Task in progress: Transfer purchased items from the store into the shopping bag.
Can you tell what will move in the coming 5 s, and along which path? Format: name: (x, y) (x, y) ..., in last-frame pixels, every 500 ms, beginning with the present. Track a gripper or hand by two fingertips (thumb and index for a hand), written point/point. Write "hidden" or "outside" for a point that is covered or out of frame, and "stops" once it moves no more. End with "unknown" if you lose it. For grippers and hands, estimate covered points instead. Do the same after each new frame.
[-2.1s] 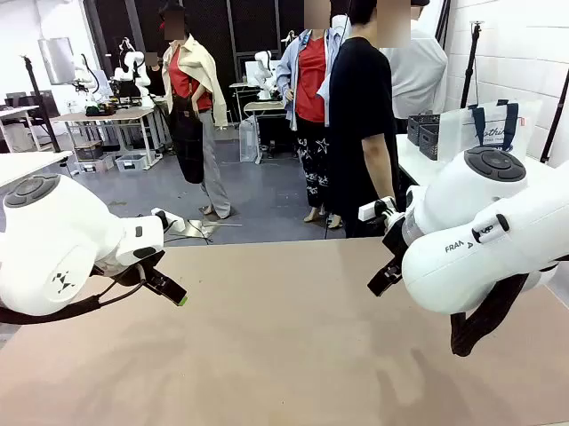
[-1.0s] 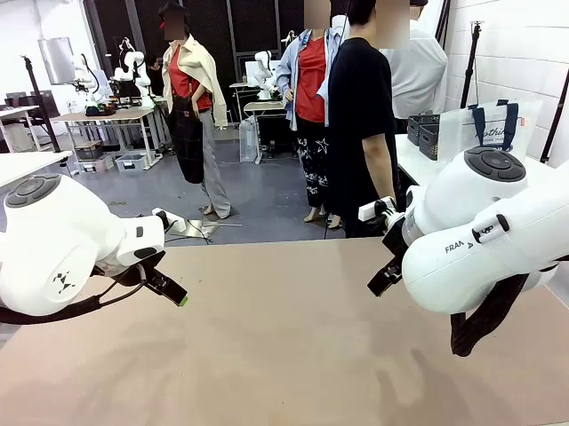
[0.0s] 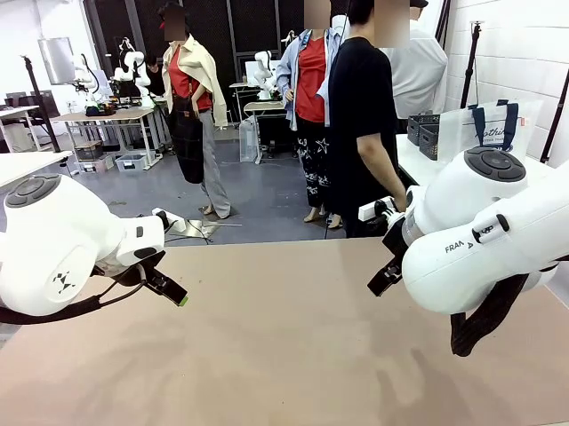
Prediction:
translucent shopping bag with navy handles: (487, 140) (487, 140) (487, 140) (484, 139) (449, 122) (388, 154) (339, 203) (317, 241) (312, 266) (309, 271) (309, 271)
hand on the left: (414, 215)/(411, 225) (445, 154)/(445, 165) (452, 155)/(456, 164) (446, 151)/(449, 161) (409, 140)/(419, 149) (355, 167)/(357, 180) (311, 191)/(313, 208) (292, 223)/(293, 244) (284, 244)/(284, 264) (285, 236)/(284, 254) (289, 223)/(286, 239)
hand on the right: outside outside outside outside outside outside (352, 207)/(362, 236) (343, 236)/(349, 260) (339, 256)/(343, 275) (352, 236)/(355, 255) (381, 209)/(383, 225)

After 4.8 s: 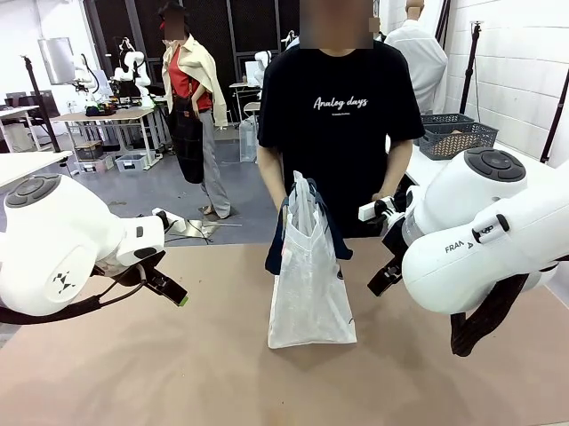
dark gray plastic basket: (456, 140) (456, 140) (456, 140) (456, 140) (456, 140) (456, 140) (457, 140) (458, 140) (467, 139) (482, 136) (488, 148)
brown spiral notebook: (456, 142) (456, 142) (456, 142) hidden hidden (456, 142) (456, 142) (457, 142) (466, 140) (481, 137) (487, 150)
hand on the left: (292, 219)/(288, 235) (286, 229)/(283, 244) outside outside (392, 234)/(388, 248) (397, 233)/(393, 247) (404, 232)/(399, 247) (405, 231)/(400, 247) (393, 233)/(387, 248) (373, 237)/(368, 251) (362, 240)/(356, 252)
hand on the right: (373, 201)/(373, 218) (394, 221)/(398, 234) outside outside outside outside (430, 130)/(428, 146) (430, 129)/(429, 146) (435, 127)/(433, 143) (443, 123)/(440, 138) (447, 130)/(446, 143)
robot's left gripper: (183, 304)/(155, 286) (183, 304)/(155, 286) (183, 304)/(155, 286) (201, 298)/(173, 285) (205, 244)/(175, 240) (220, 215)/(189, 215) (230, 212)/(195, 215) (266, 198)/(227, 206) (280, 196)/(242, 206) (298, 201)/(260, 211) (308, 215)/(270, 225)
robot's right gripper: (403, 272)/(374, 293) (403, 272)/(374, 293) (403, 272)/(374, 293) (405, 265)/(373, 284) (425, 217)/(385, 229) (397, 166)/(358, 177) (381, 173)/(341, 179) (350, 175)/(311, 177) (341, 189)/(302, 190) (342, 203)/(303, 202) (344, 209)/(305, 209)

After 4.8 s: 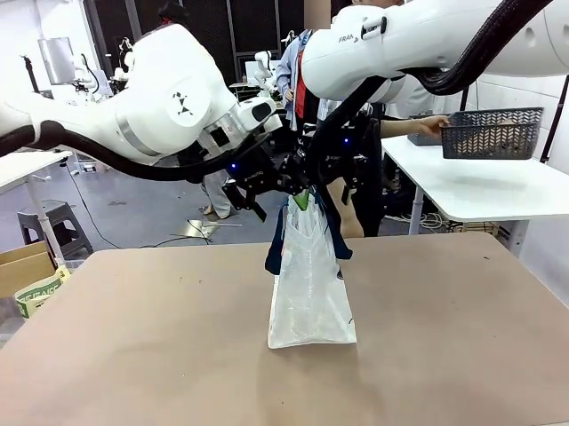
translucent shopping bag with navy handles: (309, 271) (309, 271) (309, 271) (305, 269) (287, 262) (274, 249) (267, 241) stops
dark gray plastic basket: (491, 134) (485, 170) (479, 205) (473, 238) (470, 258) (466, 272) stops
brown spiral notebook: (490, 136) (484, 171) (477, 206) (471, 238) (466, 258) (461, 271) (459, 275) (453, 252) (442, 214) (430, 182) (409, 170)
yellow utility knife: hidden hidden hidden hidden hidden hidden hidden hidden hidden (451, 279) (451, 248)
yellow tape measure: hidden hidden hidden (495, 273) (498, 297) (499, 311) stops
hand on the left: (362, 240)/(356, 252) outside outside outside (359, 208)/(366, 223) (388, 193)/(389, 205) (427, 227)/(424, 242) (434, 237)/(431, 253) (423, 206)/(422, 217) (410, 181)/(413, 188) (394, 186)/(403, 189)
hand on the right: (448, 121)/(444, 135) (446, 143)/(449, 156) (445, 166)/(454, 177) (442, 187)/(457, 197) (434, 202)/(450, 213) (424, 211)/(443, 225) (421, 211)/(440, 224) (431, 228)/(449, 238) (448, 260)/(465, 265) (461, 282)/(476, 285) (460, 270)/(470, 271)
robot's left gripper: (306, 209)/(267, 219) (309, 217)/(271, 227) (303, 223)/(279, 229) (287, 227)/(281, 228) (240, 227)/(239, 227) (207, 220)/(207, 220) (202, 224)/(202, 224) (193, 222)/(192, 222) stops
robot's right gripper: (343, 205)/(304, 205) (344, 211)/(305, 211) (334, 217)/(307, 216) (322, 223)/(316, 223) (334, 224)/(333, 224) (340, 213)/(340, 213) (333, 217)/(333, 217) stops

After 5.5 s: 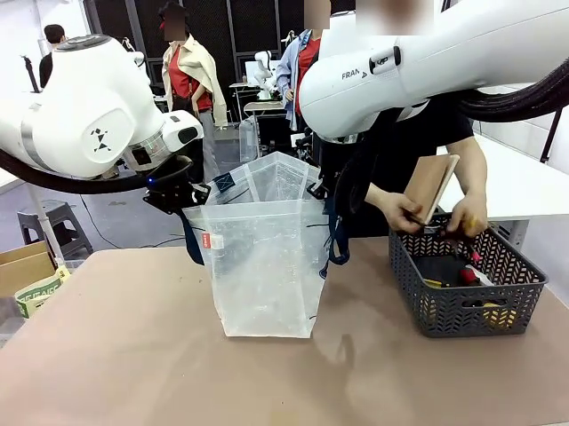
brown spiral notebook: (430, 188) (440, 192) (434, 180) (390, 154) (322, 120) (272, 115) (261, 148) (272, 187) (275, 234) (273, 263) (271, 293)
black pen: (429, 227) hidden hidden hidden hidden hidden (244, 197) (255, 252) (265, 303) (264, 319) (262, 334)
black marker with pink end: (469, 246) (466, 212) (472, 200) (468, 194) (456, 192) (435, 196) (438, 201) (439, 201) (407, 185) (330, 163) (253, 141)
yellow utility knife: (469, 223) hidden (464, 187) (459, 187) (452, 185) (435, 189) (435, 193) (435, 191) (409, 177) (342, 155) (276, 134)
hand on the left: (421, 208)/(421, 224) (441, 200)/(437, 220) (435, 189)/(432, 204) (381, 160)/(380, 172) (299, 122)/(301, 130) (254, 123)/(246, 132) (245, 158)/(232, 163) (251, 195)/(238, 199) (247, 203)/(235, 209) (248, 171)/(237, 180) (249, 139)/(238, 152)
hand on the right: (450, 229)/(466, 235) (456, 208)/(465, 214) (452, 196)/(459, 206) (448, 189)/(448, 200) (444, 187)/(437, 195) (425, 190)/(416, 196) (425, 193)/(416, 199) (424, 192)/(416, 198) (401, 179)/(393, 187) (343, 160)/(336, 173) (284, 142)/(279, 159)

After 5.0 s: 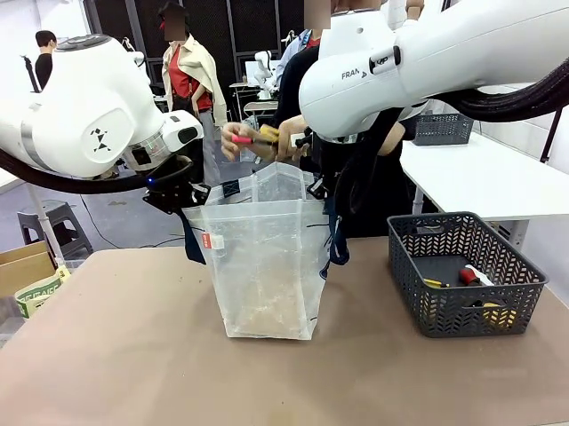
black marker with pink end: (253, 141) (256, 204) (258, 267) (260, 329) stops
yellow utility knife: (276, 134) (270, 196) (265, 259) (260, 321) (260, 321) (260, 321) (260, 321) (260, 321) (260, 321) (260, 321) (264, 320)
yellow and black hand tool: (436, 286) (436, 286) (436, 286) (436, 286) (436, 286) (432, 265) (429, 249) hidden (260, 153) (254, 211) (265, 318)
small red and white item: (473, 278) (473, 278) (473, 278) (473, 278) (471, 278) (464, 258) (431, 209) (347, 152) (279, 154) (271, 176) hidden
hand on the left: (249, 139)/(238, 152) (303, 155)/(297, 167) (357, 171)/(356, 183) (412, 187)/(414, 199) (445, 265)/(439, 276) (441, 256)/(434, 268) (388, 202)/(383, 213) (299, 140)/(293, 151) (270, 143)/(258, 156) (264, 165)/(252, 178) (290, 159)/(282, 173)
hand on the right: (284, 142)/(279, 159) (339, 181)/(346, 194) (395, 220)/(413, 229) (451, 259)/(479, 264) (455, 276)/(479, 279) (448, 258)/(476, 265) (420, 204)/(437, 218) (343, 141)/(339, 168) (278, 149)/(283, 182) (275, 171)/(287, 196) (320, 162)/(319, 192)

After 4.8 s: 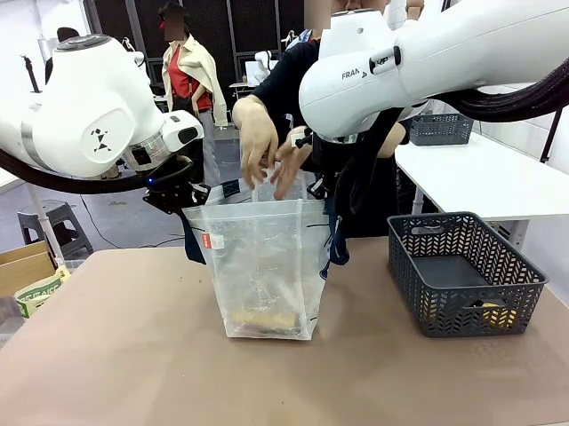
black stapler: hidden hidden hidden hidden (447, 283) (425, 235) (370, 179) (265, 113) (248, 146) (251, 205) (265, 297)
small red and yellow package: hidden hidden hidden hidden (461, 286) (444, 240) (390, 186) (280, 121) (259, 166) (259, 220) (269, 319)
yellow tape measure: (498, 314) (498, 314) (498, 314) (495, 314) (491, 313) (485, 310) (463, 272) (415, 184) (296, 141) (273, 178) hidden
hand on the left: (271, 166)/(260, 181) (317, 149)/(315, 160) (387, 150)/(385, 162) (441, 251)/(435, 274) (446, 272)/(432, 290) (433, 221)/(428, 243) (382, 165)/(385, 191) (276, 100)/(284, 132) (262, 137)/(252, 161) (259, 171)/(240, 192) (261, 168)/(248, 195)
hand on the right: (276, 158)/(277, 197) (384, 169)/(380, 184) (458, 285)/(483, 288) (456, 285)/(481, 297) (459, 279)/(473, 284) (462, 288)/(477, 297) (451, 258)/(460, 273) (418, 169)/(413, 193) (296, 132)/(289, 150) (276, 158)/(275, 185) (266, 159)/(261, 186)

